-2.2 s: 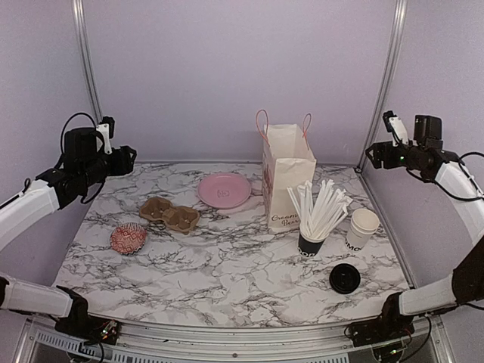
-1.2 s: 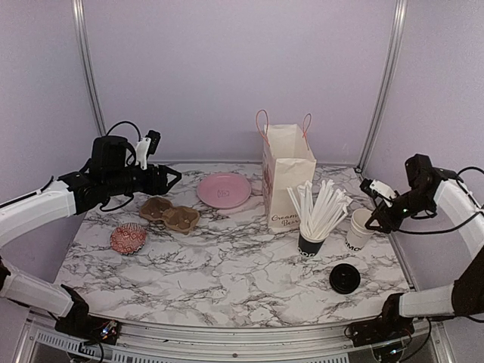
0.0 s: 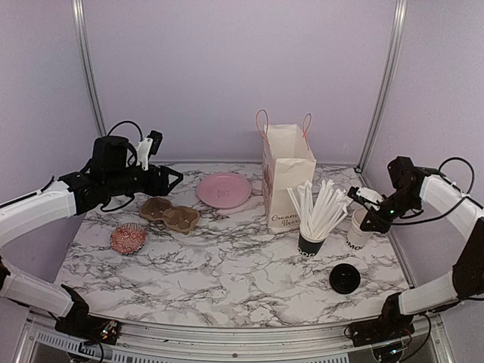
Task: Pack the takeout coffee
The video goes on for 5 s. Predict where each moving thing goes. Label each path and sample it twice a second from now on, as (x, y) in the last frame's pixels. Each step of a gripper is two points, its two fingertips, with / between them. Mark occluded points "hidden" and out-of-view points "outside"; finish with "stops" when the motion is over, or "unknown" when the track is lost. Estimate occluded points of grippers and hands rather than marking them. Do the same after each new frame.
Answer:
white paper cup: (361, 231) (364, 227) (368, 212) (374, 218) (372, 209) (365, 214) (373, 191) (355, 139) (301, 155) (283, 176) (283, 180)
white paper cup: (362, 228) (365, 224) (369, 209) (375, 215) (373, 206) (366, 211) (375, 188) (358, 137) (306, 151) (287, 172) (286, 175)
robot's left gripper: (168, 174)/(182, 178) (169, 175)/(183, 178) (169, 175)/(184, 179) (171, 176)/(186, 180) (172, 178)/(187, 183) (173, 179)/(188, 184) (175, 180)/(191, 186) (200, 182)/(220, 202) (254, 174)/(277, 204) (265, 177)/(285, 206) (267, 181)/(286, 211)
robot's right gripper: (361, 228)/(363, 225) (365, 220)/(366, 220) (369, 207)/(369, 206) (373, 212)/(373, 212) (371, 206)/(371, 206) (367, 204)/(367, 204) (369, 198)/(369, 198) (376, 126)/(376, 126) (317, 148)/(317, 147) (303, 170)/(303, 170) (303, 172)/(303, 171)

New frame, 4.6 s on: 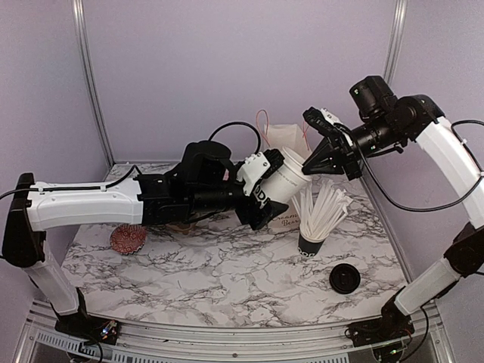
white paper cup: (282, 178) (283, 180) (283, 180) (263, 198) (250, 192) (237, 184) (232, 181) (226, 210) (215, 267) (222, 283) (230, 289)
white paper cup: (286, 175) (286, 175) (287, 174) (294, 157) (333, 140) (360, 183) (360, 208) (358, 211) (358, 210) (358, 210) hidden
robot's left gripper: (268, 180)/(287, 208) (267, 184)/(286, 212) (268, 191)/(281, 212) (248, 202)/(260, 223) (238, 203)/(250, 225) (224, 191)/(236, 215) (222, 189)/(233, 213) (224, 190)/(236, 215) (232, 192)/(245, 212) (194, 216)/(214, 227) (169, 240)/(190, 244)
robot's right gripper: (303, 171)/(303, 171) (303, 172)/(303, 171) (303, 171)/(303, 171) (321, 147)/(321, 147) (352, 123)/(352, 123) (363, 189)/(363, 189) (360, 204)/(361, 203) (351, 167)/(357, 160) (294, 173)/(292, 158) (277, 263)/(267, 239) (256, 286)/(239, 258)

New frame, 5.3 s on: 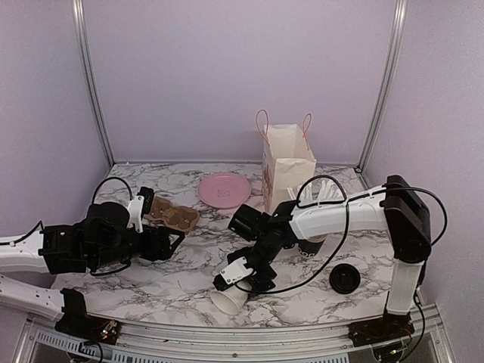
white paper cup: (234, 294) (226, 279) (219, 249) (216, 236) (216, 236) (214, 239) (217, 248) (227, 259) (233, 262) stops
robot's left gripper: (161, 232)/(183, 235) (157, 217)/(179, 222) (173, 234)/(187, 248) (202, 241)/(210, 250) (209, 238)/(209, 238) (204, 235)/(204, 236) (218, 247)/(219, 247) (234, 265)/(234, 266) (239, 260)/(245, 277) (239, 241)/(248, 262) (234, 239)/(243, 260)
robot's right gripper: (250, 298)/(232, 274) (244, 297)/(232, 280) (231, 259)/(226, 244) (227, 259)/(222, 244) (227, 259)/(221, 242) (256, 227)/(248, 199) (306, 206)/(305, 181) (322, 232)/(318, 208) (342, 288)/(339, 272) (350, 297)/(345, 282) (346, 295)/(343, 284)

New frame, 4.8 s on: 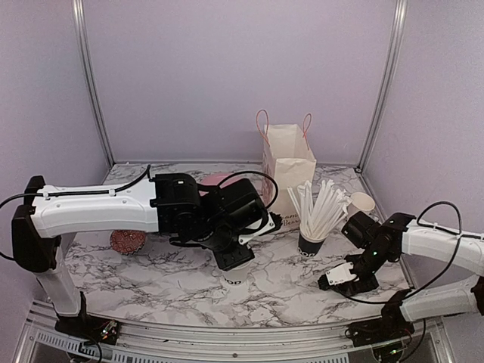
black cup lid: (344, 281) (343, 279) (341, 276) (316, 244) (291, 195) (279, 171) (277, 173) (277, 175) (253, 200) (228, 230) (231, 243)
robot's left gripper: (237, 239)/(246, 260) (232, 240)/(241, 261) (230, 235)/(239, 256) (229, 222)/(241, 251) (235, 173)/(258, 215) (252, 162)/(278, 200) (264, 163)/(285, 195) (268, 166)/(285, 193) (238, 183)/(253, 208) (215, 221)/(226, 245) (221, 233)/(231, 257)
robot's right gripper: (347, 296)/(343, 283) (346, 292)/(344, 286) (346, 287)/(346, 285) (322, 258)/(321, 256) (296, 197)/(294, 195) (288, 193)/(286, 190) (288, 194)/(285, 191) (289, 199)/(281, 187) (289, 238)/(283, 216) (274, 251)/(269, 232) (273, 256)/(268, 239)

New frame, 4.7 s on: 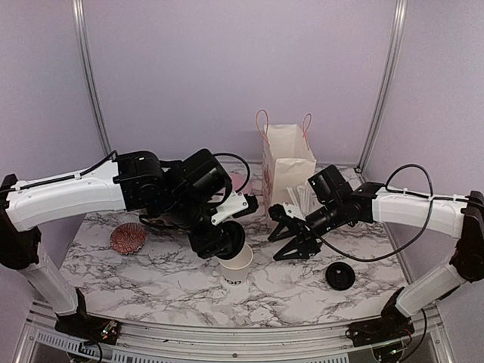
black cup lid: (230, 240) (232, 246) (233, 251) (235, 252) (237, 254) (237, 254) (237, 254) (237, 254) (235, 254) (233, 253) (229, 251)
robot's left gripper: (218, 227)/(228, 251) (221, 234)/(231, 258) (222, 237)/(231, 262) (225, 237)/(234, 261) (227, 238)/(237, 265) (208, 220)/(223, 246) (200, 234)/(221, 241) (216, 243)/(229, 244) (221, 246)/(231, 246) (222, 245)/(229, 246) (217, 243)/(225, 243)
robot's right gripper: (274, 258)/(270, 241) (273, 256)/(269, 239) (273, 256)/(269, 239) (273, 256)/(269, 238) (273, 256)/(269, 238) (264, 236)/(263, 221) (259, 252)/(261, 243) (256, 257)/(258, 251) (252, 257)/(254, 253) (251, 254)/(253, 251) (247, 251)/(249, 248)

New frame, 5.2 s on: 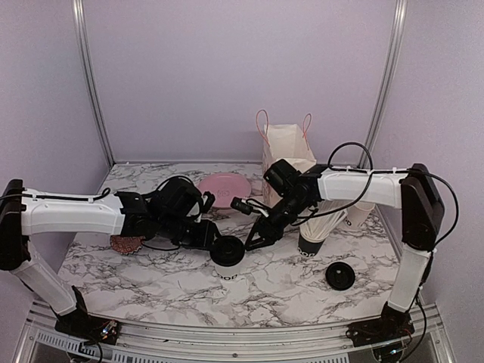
white paper cup: (228, 260) (228, 262) (228, 262) (225, 259) (236, 271) (240, 272) (249, 278) (247, 279) (246, 278) (237, 272) (229, 267)
black cup lid: (227, 250) (228, 253) (228, 253) (225, 250) (230, 259) (236, 260) (250, 271) (248, 271) (247, 271) (237, 264) (229, 259)
robot's left gripper: (212, 243)/(223, 244) (200, 232)/(216, 233) (211, 240)/(220, 241) (213, 243)/(217, 243) (211, 252)/(220, 252) (209, 246)/(224, 247) (221, 253)/(238, 257) (226, 252)/(242, 256) (231, 260)/(244, 263) (219, 259)/(233, 261) (206, 253)/(224, 254)
robot's right gripper: (247, 248)/(249, 244) (249, 253)/(252, 242) (244, 260)/(248, 247) (246, 261)/(254, 248) (247, 256)/(254, 241) (253, 254)/(258, 238) (256, 254)/(260, 237) (263, 248)/(268, 230) (268, 274)/(263, 250) (255, 263)/(256, 241) (242, 240)/(246, 220)

